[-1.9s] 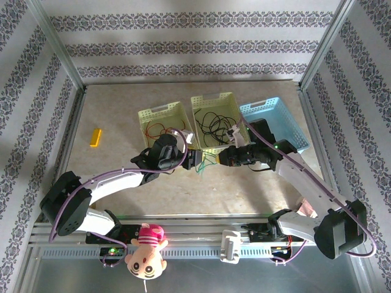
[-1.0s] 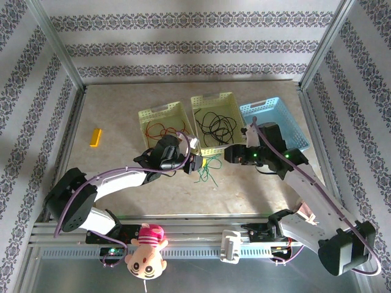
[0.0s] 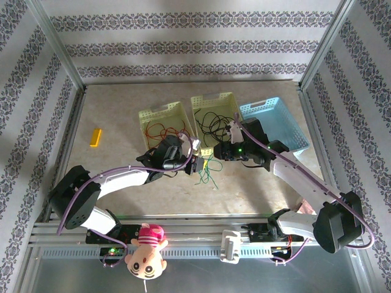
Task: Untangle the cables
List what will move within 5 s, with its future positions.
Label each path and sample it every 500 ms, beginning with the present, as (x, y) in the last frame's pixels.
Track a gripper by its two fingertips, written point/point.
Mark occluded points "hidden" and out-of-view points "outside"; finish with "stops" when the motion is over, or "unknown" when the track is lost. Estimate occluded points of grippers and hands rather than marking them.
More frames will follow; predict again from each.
green cable: (212, 164) (214, 164) (224, 160) (236, 155) (232, 157) (228, 150) (227, 141) (234, 137) (256, 139) (281, 142) (277, 135)
green cable: (206, 172) (208, 173) (220, 165) (234, 156) (229, 160) (221, 155) (215, 150) (200, 157) (184, 148) (167, 134) (180, 138)
green cable: (207, 176) (209, 176) (221, 168) (235, 157) (231, 162) (223, 157) (216, 152) (203, 161) (187, 151) (169, 136) (182, 140)
robot's left gripper: (205, 163)/(206, 163) (208, 163)/(208, 164) (207, 163)/(209, 163) (206, 169)/(206, 170) (206, 165)/(219, 173) (214, 158)/(225, 166) (221, 160)/(221, 160) (205, 171)/(206, 171) (181, 154)/(181, 154) (171, 143)/(171, 143) (183, 146)/(183, 146)
robot's right gripper: (214, 152)/(218, 152) (211, 150)/(217, 151) (216, 150)/(216, 150) (239, 140)/(239, 140) (231, 142)/(231, 142) (229, 137)/(229, 137) (234, 132)/(234, 132) (257, 125)/(257, 125) (285, 118)/(285, 118) (292, 114)/(292, 114) (300, 116)/(300, 116)

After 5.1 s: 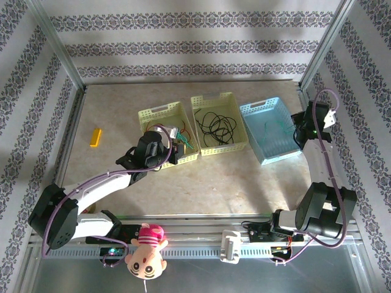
green cable: (182, 139) (187, 136) (201, 138) (213, 140) (214, 142) (215, 145) (217, 148) (218, 150) (218, 149) (225, 145) (257, 129)
green cable: (185, 141) (189, 138) (203, 140) (215, 142) (217, 146) (223, 157) (230, 172) (229, 183) stops
robot's left gripper: (185, 147)/(185, 147) (189, 144)/(190, 144) (205, 148)/(205, 148) (217, 150)/(217, 150) (218, 154)/(219, 154) (219, 154)/(219, 154) (215, 155)/(215, 155) (215, 157)/(215, 157) (215, 157)/(215, 157) (211, 154)/(213, 155) (203, 154)/(212, 158)
robot's right gripper: (302, 120)/(302, 120) (294, 123)/(295, 131) (278, 128)/(282, 138) (220, 146)/(226, 148) (216, 145)/(216, 145) (236, 143)/(236, 143) (261, 145)/(261, 145) (240, 141)/(248, 144) (225, 149)/(232, 150) (232, 146)/(232, 146) (266, 129)/(266, 129)

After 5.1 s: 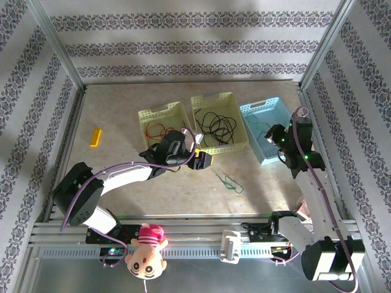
green cable: (258, 127) (266, 143) stops
green cable: (229, 183) (229, 183) (229, 183) (230, 179) (231, 174) (230, 169) (228, 166) (231, 161) (250, 148) (270, 138) (275, 142)
robot's left gripper: (202, 153)/(212, 158) (206, 158)/(216, 164) (214, 170)/(223, 178) (217, 175)/(226, 183) (217, 176)/(225, 184) (215, 162)/(222, 168) (214, 153)/(221, 158) (221, 159)/(221, 159) (229, 159)/(229, 159) (204, 147)/(212, 152) (129, 126)/(152, 122)
robot's right gripper: (272, 130)/(272, 130) (278, 132)/(285, 139) (250, 160)/(259, 165) (237, 187)/(243, 189) (236, 180)/(236, 180) (231, 174)/(231, 174) (230, 172)/(230, 172) (232, 164)/(232, 164) (249, 151)/(249, 151) (285, 138)/(285, 138) (289, 130)/(295, 139)

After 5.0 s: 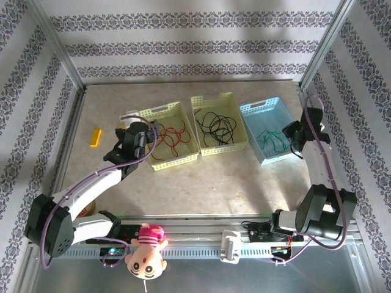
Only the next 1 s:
robot's left gripper: (128, 127)/(151, 122) (100, 143)/(122, 136) (105, 143)/(127, 140)
robot's right gripper: (289, 130)/(295, 139) (271, 143)/(293, 150) (259, 132)/(281, 135)

